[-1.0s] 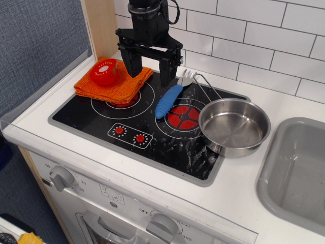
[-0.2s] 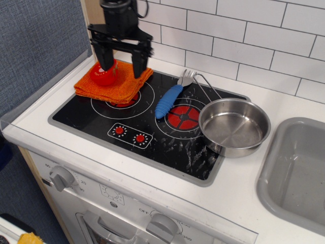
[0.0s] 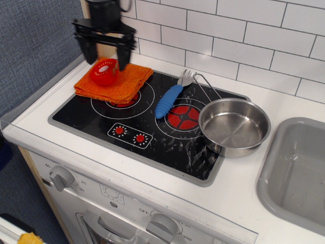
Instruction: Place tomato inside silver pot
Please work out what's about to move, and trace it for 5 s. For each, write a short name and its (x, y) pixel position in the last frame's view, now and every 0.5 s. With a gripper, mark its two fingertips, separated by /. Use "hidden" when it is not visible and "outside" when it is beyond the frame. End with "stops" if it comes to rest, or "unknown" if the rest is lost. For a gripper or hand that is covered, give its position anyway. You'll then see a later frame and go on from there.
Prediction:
red toy tomato half: (105, 72) (104, 72) (108, 73) (108, 72) (148, 68) (205, 100) (224, 110) (229, 120) (233, 130) stops
black robot gripper: (90, 64)/(122, 70) (87, 71)/(116, 76) (95, 79)/(119, 83) (96, 77)/(118, 80) (135, 70)/(157, 76) (192, 102)/(215, 111) (210, 111)/(234, 122) (210, 116)/(238, 131) (210, 121)/(242, 140) (202, 97)/(237, 116) (187, 96)/(223, 111)

